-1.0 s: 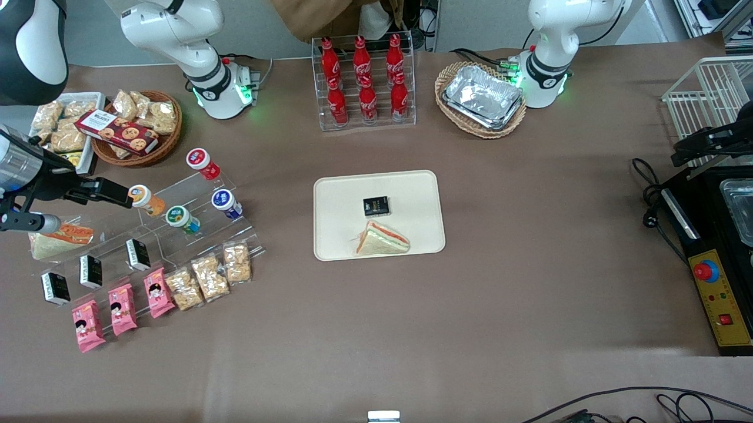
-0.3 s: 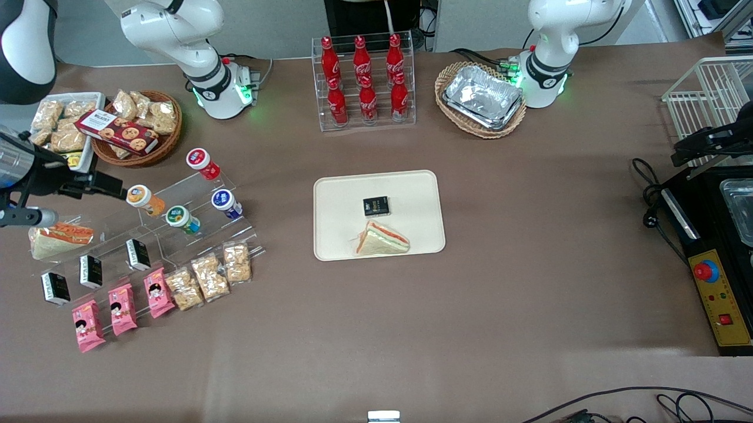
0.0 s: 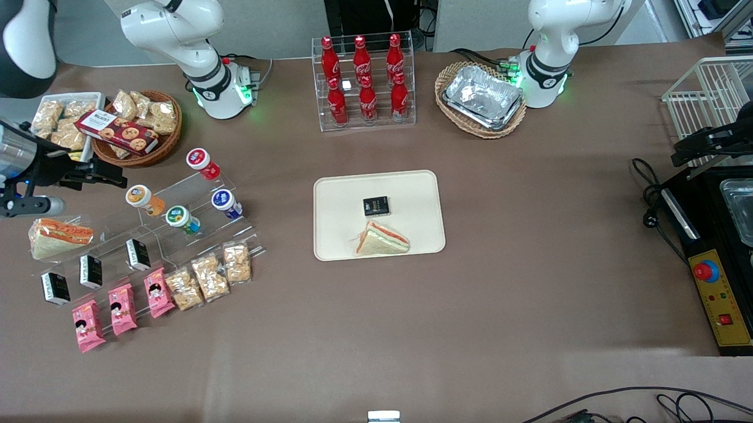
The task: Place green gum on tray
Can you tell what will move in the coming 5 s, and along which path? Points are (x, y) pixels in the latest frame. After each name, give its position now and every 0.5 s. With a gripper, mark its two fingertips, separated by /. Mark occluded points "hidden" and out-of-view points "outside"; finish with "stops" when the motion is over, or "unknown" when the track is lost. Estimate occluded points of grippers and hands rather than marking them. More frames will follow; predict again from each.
green gum bottle: (182, 219) (182, 219) (182, 219) (182, 219) (182, 219) (178, 223) (136, 215) (104, 198) (189, 183) (294, 195) hidden
gripper: (85, 186)/(125, 184) (114, 197)/(152, 186) (143, 213)/(175, 199) (155, 219)/(186, 205) (164, 223)/(193, 210) (168, 225)/(187, 216) (125, 216)/(146, 204) (86, 194)/(111, 184) (178, 172)/(203, 169) (290, 188)/(312, 185) (322, 204)/(341, 202)

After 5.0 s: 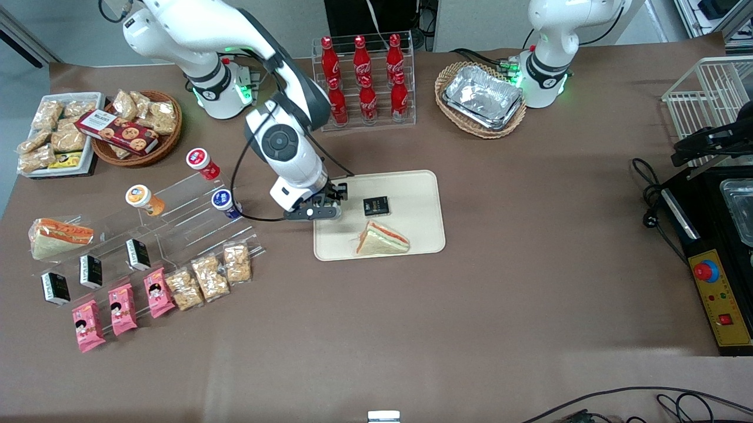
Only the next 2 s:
gripper: (321, 203)/(340, 201) (328, 199)/(346, 198) (327, 196)/(350, 195) (300, 206)/(330, 204) (217, 210)/(250, 210)

